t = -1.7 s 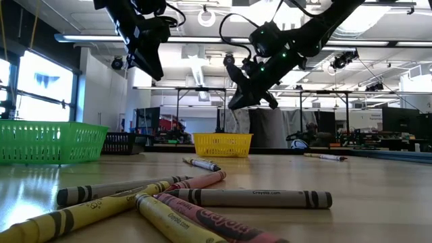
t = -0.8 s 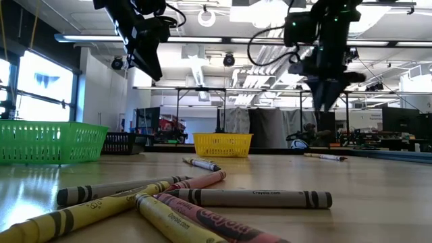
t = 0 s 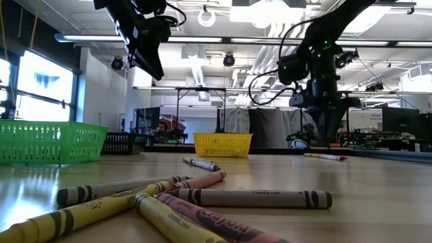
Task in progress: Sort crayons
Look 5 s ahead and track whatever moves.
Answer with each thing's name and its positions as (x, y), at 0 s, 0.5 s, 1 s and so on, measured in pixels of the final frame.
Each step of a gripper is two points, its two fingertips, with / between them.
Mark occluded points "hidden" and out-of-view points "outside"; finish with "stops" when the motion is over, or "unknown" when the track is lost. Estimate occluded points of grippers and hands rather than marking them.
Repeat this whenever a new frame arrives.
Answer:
pale purple crayon: (332, 157) (332, 157) (332, 157) (330, 158) (300, 131) (254, 78) (232, 50) (228, 47) (226, 48) (160, 56) (56, 83)
red crayon: (331, 157) (331, 157) (335, 157) (340, 157) (344, 157) stops
robot's left gripper: (160, 79)/(161, 77) (162, 78)/(163, 76) (163, 78)/(164, 75) (163, 78)/(165, 75) (160, 79)/(162, 76) (206, 50)/(206, 45) (218, 46)/(219, 40) (232, 44)/(234, 36) (234, 42)/(234, 41) (182, 71)/(182, 71) (65, 79)/(66, 78)
robot's right gripper: (325, 138)/(331, 138) (322, 146)/(328, 146) (331, 161)/(338, 161) (327, 161)/(333, 162) (315, 154)/(316, 154) (249, 70)/(249, 71) (230, 50)/(230, 51) (228, 48)/(229, 49) (228, 48)/(229, 50) (253, 59)/(258, 68) (266, 82)/(272, 88)

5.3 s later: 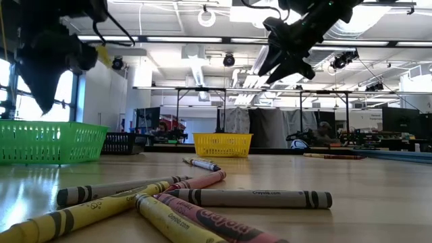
red crayon: (345, 157) (345, 157) (345, 157) (345, 157) (343, 157) (341, 157) (339, 157) (315, 121) (285, 76) (256, 31) (252, 28)
robot's left gripper: (46, 109)/(48, 108) (50, 93)/(50, 91) (162, 2)/outside (179, 2)/outside (179, 10)/(180, 6) (181, 7)/(182, 3) (183, 2)/outside outside (205, 17)/(205, 13) (232, 18)/(232, 14) (232, 20)/(233, 6)
robot's right gripper: (260, 77)/(266, 83) (278, 88)/(286, 94) (336, 115)/(343, 114) (350, 132)/(356, 133) (351, 156)/(354, 155) (345, 158)/(349, 158) (344, 163)/(346, 163) (319, 144)/(320, 145) (251, 52)/(251, 52) (247, 24)/(248, 25) (251, 32)/(252, 32)

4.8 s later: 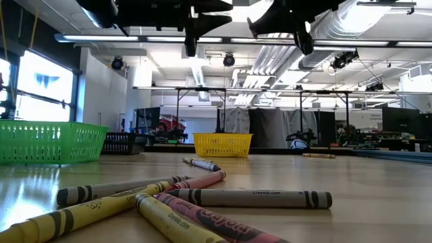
red crayon: (252, 28) (252, 28) (245, 32) (245, 32) (246, 32) (246, 28) (175, 77) (119, 119) (122, 127) hidden hidden
robot's left gripper: (232, 18)/(233, 9) (231, 21)/(233, 3) (234, 38)/(237, 20) (255, 28)/(258, 9) (256, 30)/(257, 23) (254, 29)/(254, 28) (176, 104)/(176, 104) (122, 122)/(124, 122) (147, 115)/(151, 114) (200, 67)/(202, 62) (205, 56)/(207, 52)
robot's right gripper: (251, 31)/(251, 32) (251, 31)/(251, 32) (244, 35)/(244, 36) (244, 36)/(244, 37) (244, 37)/(245, 38) (250, 32)/(252, 39) (289, 41)/(294, 51) (300, 63)/(307, 70) (322, 96)/(330, 98) (323, 142)/(331, 142) (322, 154)/(330, 154)

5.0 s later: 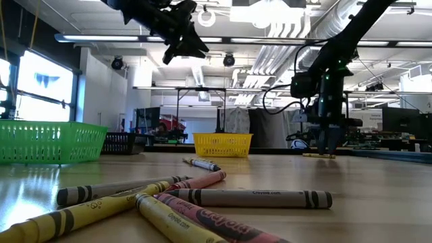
yellow-orange crayon: (319, 155) (319, 155) (320, 155) (320, 155) (321, 155) (302, 148) (271, 137) (239, 125) hidden hidden hidden
robot's left gripper: (205, 56)/(207, 52) (203, 56)/(206, 52) (203, 56)/(205, 52) (203, 56)/(205, 52) (201, 58)/(204, 54) (200, 59)/(203, 55) (196, 66)/(199, 62) (196, 66)/(199, 62) (198, 64)/(201, 60) (193, 61)/(196, 57) (193, 51)/(195, 47)
robot's right gripper: (322, 154)/(330, 154) (319, 153)/(326, 154) (316, 155)/(324, 157) (314, 149)/(320, 149) (319, 160)/(326, 160) (315, 157)/(315, 158) (274, 121)/(274, 121) (226, 103)/(226, 103) (224, 124)/(225, 124) (252, 119)/(257, 121) (305, 136)/(312, 136)

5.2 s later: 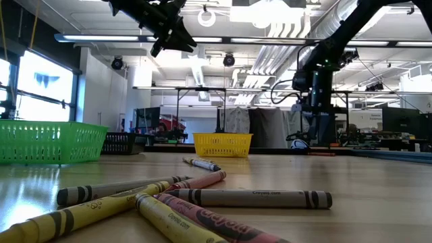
red-orange crayon: (321, 154) (321, 154) (321, 154) (320, 154) (279, 109) (240, 65) (217, 39) (215, 39) (210, 38) stops
robot's left gripper: (193, 51)/(195, 47) (193, 51)/(195, 47) (193, 51)/(195, 47) (190, 50)/(193, 46) (158, 66)/(161, 62) (187, 56)/(189, 50) (208, 36)/(209, 27) (208, 40)/(210, 28) (211, 41)/(213, 29) (212, 35)/(212, 35) (211, 36)/(211, 36)
robot's right gripper: (314, 137)/(321, 137) (324, 154)/(329, 153) (323, 158)/(327, 158) (325, 156)/(325, 156) (283, 115)/(283, 115) (237, 66)/(237, 66) (218, 44)/(218, 44) (216, 41)/(216, 42) (210, 41)/(210, 41) (210, 41)/(211, 42) (213, 46)/(214, 50)

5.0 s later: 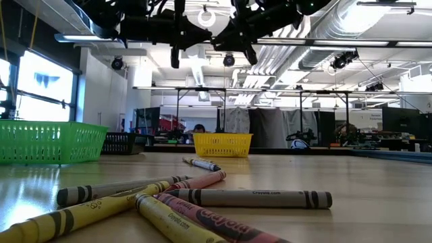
red-orange crayon: (210, 38) (166, 80) (120, 105) hidden hidden hidden hidden hidden hidden hidden hidden
robot's left gripper: (211, 36)/(211, 36) (168, 81)/(168, 81) (115, 107)/(115, 107) (115, 108)/(120, 109) (166, 82)/(168, 78) (168, 72)/(168, 66) (167, 27)/(165, 15) outside outside outside outside
robot's right gripper: (213, 46)/(214, 50) (233, 56)/(235, 61) (240, 66)/(243, 70) (267, 81)/(271, 85) (341, 70)/(346, 74) outside outside outside outside outside outside

